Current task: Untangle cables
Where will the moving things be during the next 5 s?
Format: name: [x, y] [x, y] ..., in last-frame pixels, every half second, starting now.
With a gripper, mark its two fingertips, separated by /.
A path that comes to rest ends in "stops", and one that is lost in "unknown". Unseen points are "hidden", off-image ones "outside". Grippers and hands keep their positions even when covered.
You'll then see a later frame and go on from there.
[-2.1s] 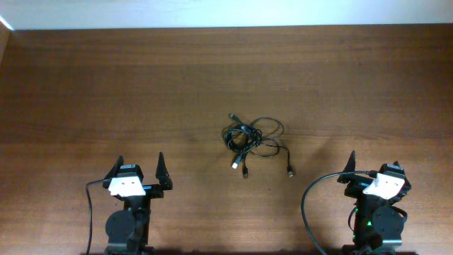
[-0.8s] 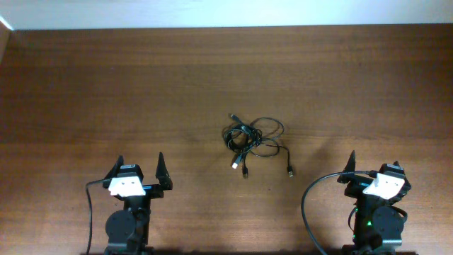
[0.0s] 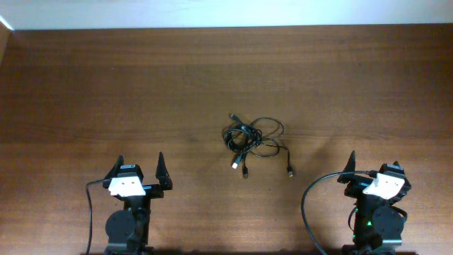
tangled black cables: [253, 140] [253, 140] [253, 140] [253, 140] [253, 140] [253, 140] [253, 140] [253, 140] [252, 131] [254, 99] [269, 85]
robot's left gripper: [121, 158]/[158, 154] [121, 158]/[158, 154] [130, 148]/[168, 150] [134, 89]/[173, 93] [154, 91]/[188, 97] [171, 102]/[204, 107] [236, 137]/[249, 147] [241, 142]/[247, 147] [246, 145]/[248, 147] [252, 99]/[252, 99] [258, 78]/[258, 78]
robot's right gripper: [354, 153]/[394, 162] [354, 153]/[394, 162] [354, 153]/[394, 163] [354, 153]/[394, 163] [329, 156]/[365, 157] [330, 126]/[368, 129] [316, 122]/[349, 128] [315, 122]/[348, 128] [315, 121]/[348, 126] [312, 116]/[343, 122] [295, 97]/[311, 106]

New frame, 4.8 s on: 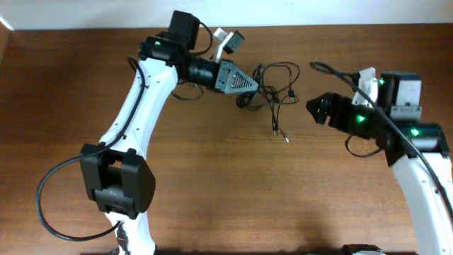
tangled black cables: [270, 91] [269, 79] [257, 81] [244, 84] [243, 91] [256, 104] [248, 106] [235, 105] [226, 123] [215, 127] [215, 127]
robot's left gripper: [256, 86]/[256, 86] [260, 68]/[260, 68] [256, 63]/[256, 63] [211, 58]/[211, 58] [231, 62]/[231, 62] [254, 73]/[254, 73] [250, 76]/[250, 76] [165, 80]/[165, 80] [207, 95]/[220, 96] [201, 108]/[210, 112] [191, 125]/[200, 130]
robot's right gripper: [309, 105]/[331, 114] [278, 102]/[292, 107] [281, 101]/[281, 101] [340, 119]/[344, 121] [271, 88]/[287, 94] [252, 82]/[260, 86] [267, 92]/[267, 92] [321, 98]/[321, 98] [329, 100]/[338, 104] [325, 101]/[340, 109] [325, 101]/[341, 109]

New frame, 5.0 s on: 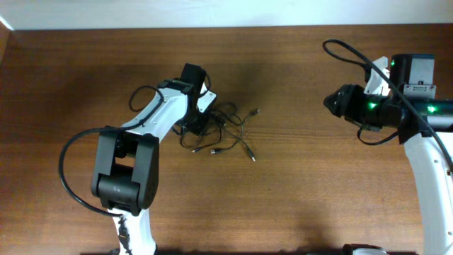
tangled black cables: [215, 127] [222, 103] [263, 54] [264, 51] [239, 62] [214, 73] [240, 76] [248, 79] [252, 82] [244, 76] [217, 63]
robot's left gripper: [191, 125]/[200, 130] [206, 114]/[206, 114] [254, 74]/[254, 74] [261, 74]/[261, 74] [227, 64]/[227, 64] [181, 65]/[181, 65] [225, 71]/[225, 71] [238, 76]/[238, 76] [239, 74]/[239, 74] [205, 50]/[205, 50] [166, 48]/[166, 48]
robot's right gripper: [325, 101]/[341, 109] [323, 99]/[338, 106] [271, 66]/[282, 69] [262, 58]/[271, 59] [298, 77]/[298, 77] [322, 101]/[338, 107] [272, 76]/[287, 81] [262, 74]/[273, 81] [273, 95]/[285, 103] [298, 100]/[298, 101] [338, 99]/[349, 105]

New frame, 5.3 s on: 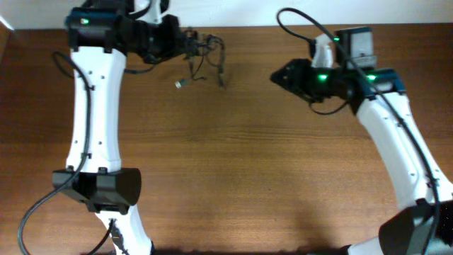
tangled black cables: [200, 55] [207, 61] [214, 67] [217, 69] [219, 69] [237, 74] [219, 76] [223, 75] [236, 76] [241, 76] [219, 75]
robot's left gripper: [193, 46]/[193, 46] [215, 49]/[215, 49] [182, 38]/[182, 38] [172, 41]/[172, 41] [197, 54]/[197, 54] [222, 61]/[222, 61] [201, 56]/[201, 56] [193, 60]/[193, 60] [215, 59]/[215, 59] [225, 63]/[225, 63] [187, 58]/[187, 58]
robot's right gripper: [269, 77]/[282, 85] [239, 63]/[250, 78] [259, 108]/[259, 108] [306, 110]/[323, 115] [256, 61]/[271, 67] [252, 73]/[262, 79] [277, 83]/[277, 83] [311, 79]/[321, 83] [257, 73]/[273, 80] [251, 76]/[261, 82] [290, 100]/[290, 100]

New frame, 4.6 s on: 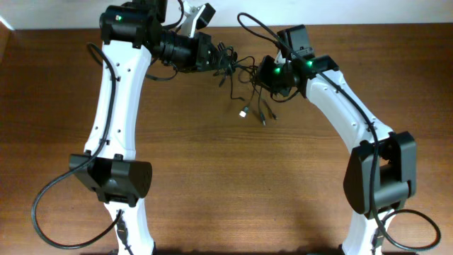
tangled black cables: [242, 76] [213, 74] [213, 90] [238, 113] [235, 110] [231, 110] [223, 106] [238, 97] [249, 93] [259, 93] [264, 81]
robot's left gripper: [226, 63]/[226, 63] [162, 57]/[162, 57] [208, 76]/[208, 76] [196, 87]/[223, 92] [195, 75]/[209, 78] [190, 81]/[205, 87] [178, 89]/[191, 90] [196, 96]/[196, 95] [237, 71]/[237, 71] [251, 68]/[251, 68] [233, 52]/[233, 52]
robot's right gripper: [255, 78]/[257, 80] [313, 105]/[313, 105] [314, 100]/[314, 100] [309, 101]/[312, 102] [308, 100]/[312, 101] [307, 100]/[313, 101] [307, 100]/[313, 102] [281, 87]/[286, 88] [246, 66]/[258, 68] [268, 76]/[275, 77] [323, 80]/[323, 80]

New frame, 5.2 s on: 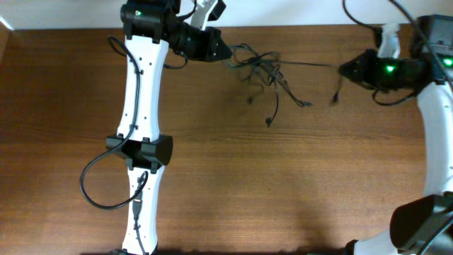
tangled black cables: [265, 73] [277, 89] [267, 83] [253, 73] [293, 123] [292, 126] [290, 126] [283, 123] [245, 108] [249, 87] [249, 87]
robot's left gripper: [229, 53]/[229, 53] [255, 55]/[255, 55] [260, 50]/[260, 50] [263, 46]/[263, 46] [207, 60]/[239, 52] [276, 91]/[292, 89] [281, 107]/[295, 107] [275, 106]/[275, 106] [210, 87]/[210, 87] [233, 58]/[233, 58] [237, 63]/[237, 63]
robot's right gripper: [340, 70]/[341, 71] [292, 66]/[308, 71] [273, 74]/[285, 73] [264, 73]/[273, 68] [293, 85]/[293, 85] [294, 88]/[295, 88] [296, 89]/[296, 89] [310, 95]/[310, 95] [384, 99]/[385, 100] [257, 75]/[277, 77] [250, 62]/[252, 63]

